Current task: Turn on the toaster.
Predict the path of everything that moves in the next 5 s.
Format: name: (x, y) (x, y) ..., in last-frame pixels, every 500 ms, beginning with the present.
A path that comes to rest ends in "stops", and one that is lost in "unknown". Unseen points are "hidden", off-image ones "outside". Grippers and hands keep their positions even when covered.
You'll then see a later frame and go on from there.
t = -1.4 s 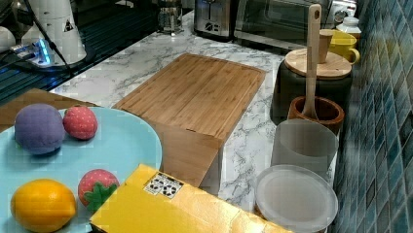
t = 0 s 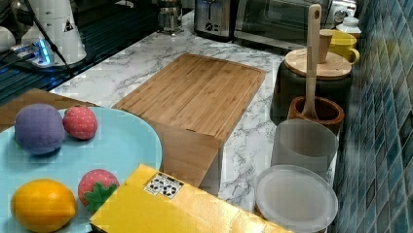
toaster lever: (210, 1) (210, 1) (210, 1) (210, 1) (210, 1) (210, 1) (210, 1) (210, 1) (209, 8) (209, 15) (209, 17)

